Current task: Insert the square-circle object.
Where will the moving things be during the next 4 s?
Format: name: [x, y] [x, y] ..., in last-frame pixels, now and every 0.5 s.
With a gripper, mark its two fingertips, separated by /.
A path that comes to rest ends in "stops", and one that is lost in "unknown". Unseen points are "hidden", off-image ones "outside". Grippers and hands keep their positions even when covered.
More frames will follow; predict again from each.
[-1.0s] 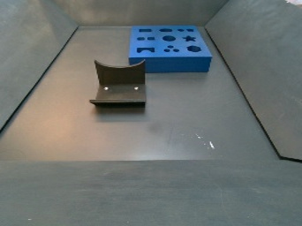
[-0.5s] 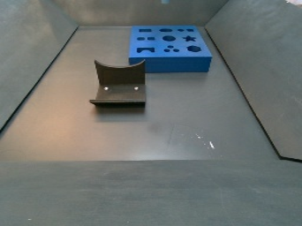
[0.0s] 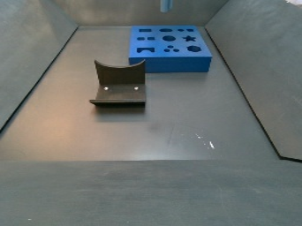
light blue square-circle peg: [166, 5] [173, 4] [175, 5] [179, 8] [190, 13] [189, 13] stops
robot gripper: outside outside outside outside outside outside [190, 3]/[188, 1] [190, 6]/[189, 4] [191, 11]/[190, 8]

